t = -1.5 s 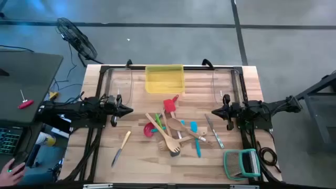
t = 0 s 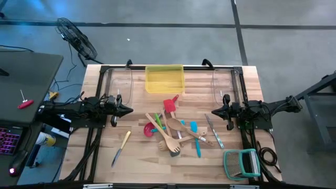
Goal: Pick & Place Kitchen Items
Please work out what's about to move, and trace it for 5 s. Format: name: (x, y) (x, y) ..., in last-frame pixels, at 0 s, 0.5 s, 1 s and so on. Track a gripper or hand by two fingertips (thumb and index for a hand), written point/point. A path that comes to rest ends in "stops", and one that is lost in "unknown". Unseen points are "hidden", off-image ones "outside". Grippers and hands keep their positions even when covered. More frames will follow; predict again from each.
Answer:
robot's left gripper: (133, 111)/(133, 111) (133, 111)/(133, 111) (133, 111)/(133, 111) (133, 111)/(133, 111) (133, 111)/(133, 111) (133, 110)/(133, 110) (133, 107)/(133, 107) (133, 102)/(133, 102) (132, 101)/(132, 101) (133, 102)/(133, 103) (133, 103)/(131, 109)
robot's right gripper: (211, 112)/(211, 112) (211, 112)/(211, 112) (211, 112)/(211, 112) (211, 112)/(211, 112) (214, 115)/(214, 115) (214, 112)/(214, 112) (214, 111)/(214, 110) (218, 107)/(217, 104) (212, 101)/(214, 91) (197, 108)/(199, 98) (190, 121)/(191, 112)

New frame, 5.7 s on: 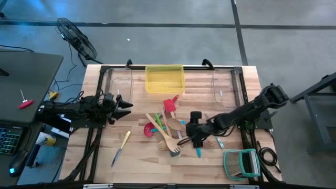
wooden spoon: (187, 131) (187, 131) (187, 131) (187, 131) (187, 133) (186, 133) (185, 131) (183, 112) (181, 92) (176, 81) (171, 76)
robot's left gripper: (133, 106)/(131, 112) (133, 102)/(132, 108) (133, 101)/(132, 107) (133, 102)/(132, 108) (133, 102)/(132, 108) (133, 102)/(132, 109) (133, 102)/(132, 109) (133, 102)/(133, 108) (133, 102)/(133, 109) (129, 96)/(130, 105) (131, 98)/(131, 107)
robot's right gripper: (186, 135)/(186, 126) (186, 133)/(186, 125) (185, 136)/(185, 127) (184, 135)/(185, 127) (185, 134)/(185, 130) (184, 133)/(184, 130) (182, 131)/(182, 129) (181, 119)/(181, 116) (175, 96)/(175, 93) (163, 73)/(164, 70) (165, 74)/(165, 71)

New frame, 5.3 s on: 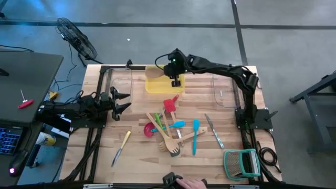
hand on the right: (183, 188)/(176, 180) (177, 188)/(173, 180) (174, 188)/(170, 181) (172, 188)/(168, 182) (170, 188)/(166, 182) (170, 188)/(169, 184) outside outside outside outside outside
robot's left gripper: (130, 95)/(131, 103) (130, 95)/(131, 103) (130, 95)/(131, 103) (131, 96)/(132, 104) (132, 98)/(133, 106) (132, 98)/(133, 106) (132, 99)/(133, 107) (131, 106)/(129, 112) (131, 124)/(133, 129) (119, 136)/(125, 141) (118, 136)/(125, 139)
robot's right gripper: (166, 75)/(165, 72) (164, 78)/(163, 76) (165, 79)/(165, 77) (165, 82)/(164, 80) (165, 83)/(163, 79) (166, 82)/(164, 78) (164, 85)/(164, 81) (174, 116)/(173, 112) (191, 142)/(187, 140) (193, 147)/(188, 145) (191, 145)/(186, 142)

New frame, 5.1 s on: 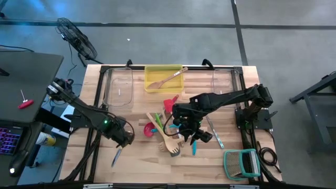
robot's left gripper: (118, 136)/(125, 139) (121, 140)/(128, 143) (123, 141)/(131, 143) (123, 138)/(131, 140) (123, 136)/(131, 139) (122, 137)/(130, 140) (122, 137)/(130, 140) (122, 138)/(129, 141) (124, 139)/(127, 140) (125, 140)/(127, 141) (128, 143)/(130, 144)

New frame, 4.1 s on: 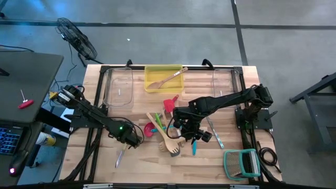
knife with cream handle: (123, 150) (123, 151) (124, 152) (125, 134) (125, 107) (121, 93) (118, 83) (117, 81) (119, 89) (121, 92) (123, 93)
robot's left gripper: (124, 139)/(126, 140) (125, 141)/(127, 142) (128, 140)/(130, 141) (130, 123)/(132, 124) (131, 99)/(133, 100) (116, 70)/(118, 71) (115, 61)/(117, 62) (120, 72)/(122, 73) (121, 83)/(123, 83) (120, 84)/(126, 86) (122, 76)/(129, 79)
robot's right gripper: (191, 144)/(187, 142) (192, 144)/(187, 142) (196, 149)/(192, 147) (202, 151)/(200, 150) (199, 147)/(197, 147) (193, 143)/(192, 143) (182, 142)/(181, 141) (181, 144)/(180, 143) stops

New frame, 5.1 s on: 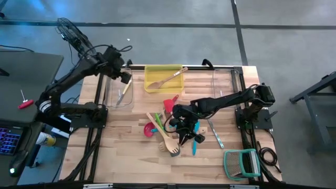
robot's left gripper: (122, 75)/(130, 79) (135, 91)/(139, 98) (136, 112)/(139, 122) (139, 123)/(139, 134) (138, 122)/(138, 133) (136, 122)/(136, 132) stops
robot's right gripper: (181, 145)/(180, 144) (179, 140)/(179, 139) (187, 151)/(185, 144) (192, 137)/(195, 133) (192, 128)/(196, 126) (193, 127)/(198, 125) (192, 126)/(200, 124) (193, 125)/(202, 124) (192, 125)/(201, 124) (193, 124)/(198, 123) (195, 124)/(196, 124)

